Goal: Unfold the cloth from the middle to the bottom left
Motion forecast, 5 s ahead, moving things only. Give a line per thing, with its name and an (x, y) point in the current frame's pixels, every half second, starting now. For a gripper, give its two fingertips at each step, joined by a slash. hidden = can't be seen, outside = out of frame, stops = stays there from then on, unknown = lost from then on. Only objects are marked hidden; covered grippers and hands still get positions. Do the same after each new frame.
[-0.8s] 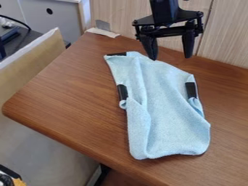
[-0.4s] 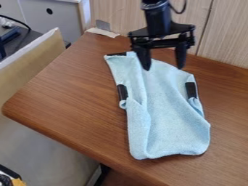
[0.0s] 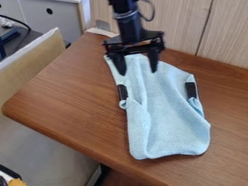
light blue cloth: (161, 106) (161, 106) (161, 106) (161, 106) (158, 106) (158, 106) (158, 104) (149, 103) (129, 106) (125, 108) (122, 109)
black robot gripper: (123, 75)/(154, 73) (117, 87)/(146, 83) (110, 98)/(139, 93) (105, 107)/(131, 102) (114, 107)/(121, 105) (118, 104)/(124, 102) (122, 92)/(128, 91) (92, 83)/(98, 81) (50, 99)/(56, 96) (41, 112)/(56, 105) (35, 121)/(55, 111)

